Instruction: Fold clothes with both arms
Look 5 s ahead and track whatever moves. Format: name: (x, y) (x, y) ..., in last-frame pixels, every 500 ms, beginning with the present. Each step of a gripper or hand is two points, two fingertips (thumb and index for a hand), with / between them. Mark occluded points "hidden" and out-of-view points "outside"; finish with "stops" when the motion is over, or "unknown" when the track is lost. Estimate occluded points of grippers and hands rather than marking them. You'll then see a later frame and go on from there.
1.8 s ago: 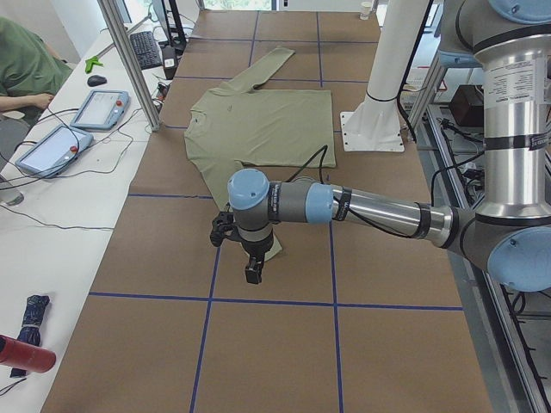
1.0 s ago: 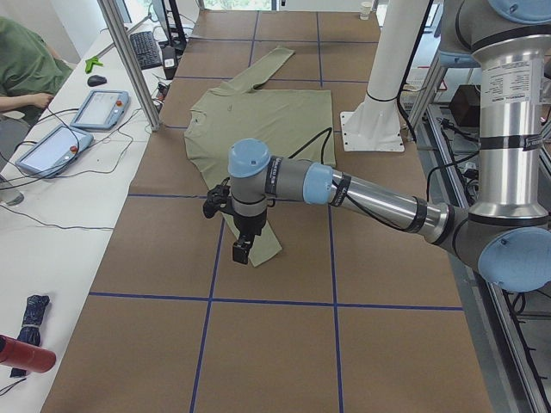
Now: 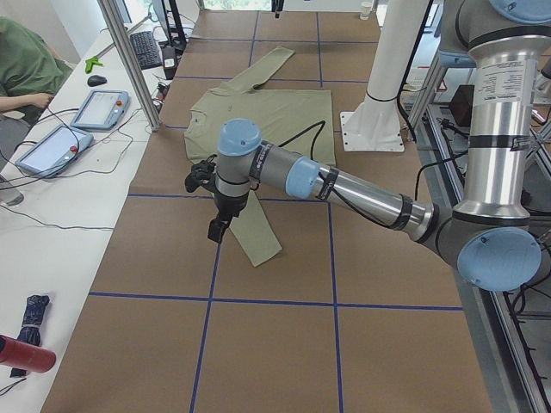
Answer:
robot's right gripper: (277, 20)/(274, 14) (273, 41)/(271, 36) (273, 47)/(273, 43) (279, 50)/(278, 45) (280, 51)/(280, 47) (279, 50)/(279, 50) (276, 49)/(276, 49) (256, 46)/(256, 45) (235, 46)/(235, 46) (219, 83)/(220, 82) (226, 107)/(226, 107)

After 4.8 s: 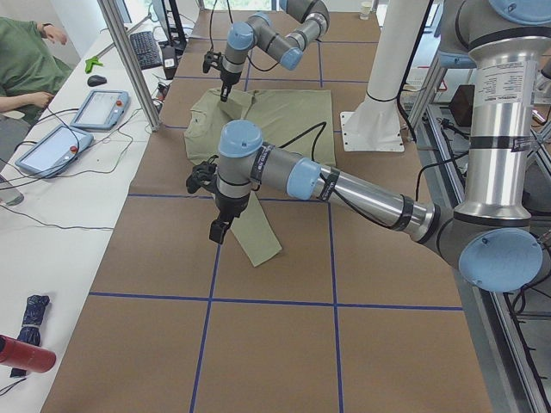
human hand on the right: (53, 42)/(64, 45) (24, 29)/(31, 36) (5, 21)/(11, 30) (5, 22)/(13, 31) (16, 30)/(24, 38) (41, 47)/(49, 51) (65, 64)/(74, 65) stops
robot's left gripper: (219, 241)/(235, 218) (219, 241)/(235, 217) (220, 241)/(236, 217) (214, 238)/(231, 214) (206, 231)/(224, 208) (227, 235)/(245, 214) (254, 243)/(269, 224) (267, 257)/(282, 239) stops
robot's right gripper: (223, 100)/(223, 100) (226, 115)/(226, 114) (223, 122)/(224, 120) (220, 128)/(225, 114) (213, 110)/(218, 97) (213, 72)/(214, 60) (227, 51)/(225, 41) (231, 49)/(229, 39) stops

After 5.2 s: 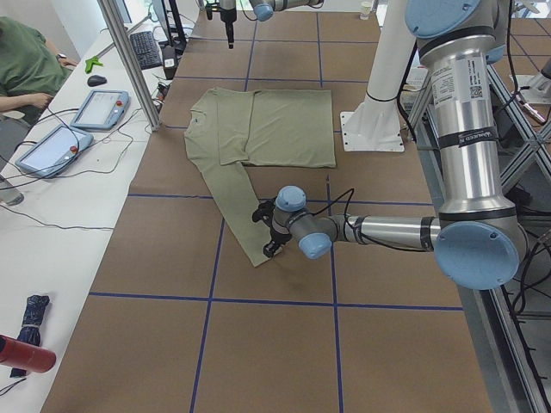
olive green long-sleeve shirt: (254, 145) (254, 145) (253, 143) (254, 139) (255, 135) (256, 131) (258, 130) stops
robot's left gripper: (270, 256)/(283, 243) (275, 249)/(276, 248) (252, 228)/(253, 228) (214, 178)/(214, 177) (207, 125)/(207, 125) (215, 98)/(215, 97) (242, 90)/(242, 89) (254, 98)/(254, 97) (256, 92)/(256, 91) (258, 92)/(260, 86) (252, 106)/(260, 91)

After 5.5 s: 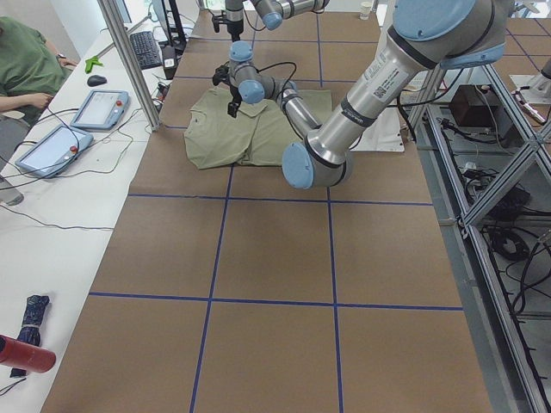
robot's left gripper: (225, 126)/(236, 112) (205, 152)/(220, 137) stops
robot's right gripper: (239, 68)/(237, 58) (239, 98)/(238, 84) (244, 112)/(244, 101) (248, 117)/(247, 108) (247, 122)/(246, 113) (247, 121)/(247, 114) (248, 118)/(248, 111) (249, 118)/(249, 112) (251, 119)/(251, 113) (249, 112)/(249, 111) (245, 93)/(245, 93)

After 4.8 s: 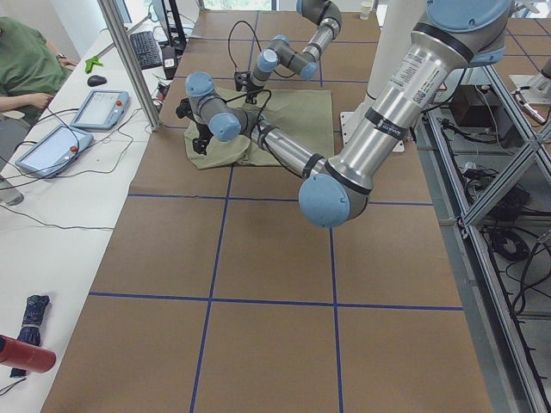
robot's left gripper: (205, 153)/(220, 137) (206, 152)/(221, 136) (207, 152)/(222, 136) (214, 153)/(227, 135) (255, 144)/(261, 125) (286, 146)/(287, 125) (305, 145)/(302, 125) (315, 146)/(310, 127) (323, 159)/(317, 141) (330, 168)/(324, 151) (334, 165)/(329, 150)
robot's right gripper: (247, 99)/(247, 98) (244, 89)/(243, 88) (243, 90)/(242, 87) (245, 93)/(243, 82) (267, 78)/(270, 70) (289, 73)/(294, 70) (300, 74)/(306, 73) (304, 77)/(311, 76) (308, 76)/(315, 76) stops

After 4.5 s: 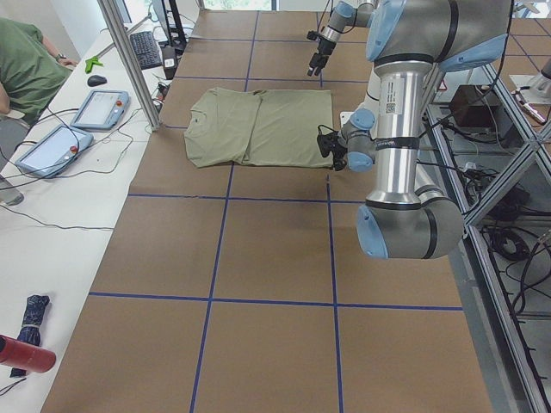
robot's left gripper: (331, 168)/(325, 151) (334, 165)/(329, 150) (334, 166)/(329, 152) (334, 167)/(330, 154) (333, 166)/(330, 157) (332, 165)/(331, 160) (331, 159)/(331, 159) (327, 140)/(327, 140) stops
robot's right gripper: (309, 76)/(315, 76) (309, 77)/(315, 76) (309, 77)/(315, 76) (309, 77)/(315, 76) (309, 77)/(315, 76) (309, 77)/(316, 77) (311, 79)/(317, 78) (318, 83)/(323, 81) (323, 87)/(328, 85) (328, 90)/(331, 88) (329, 91)/(332, 89)

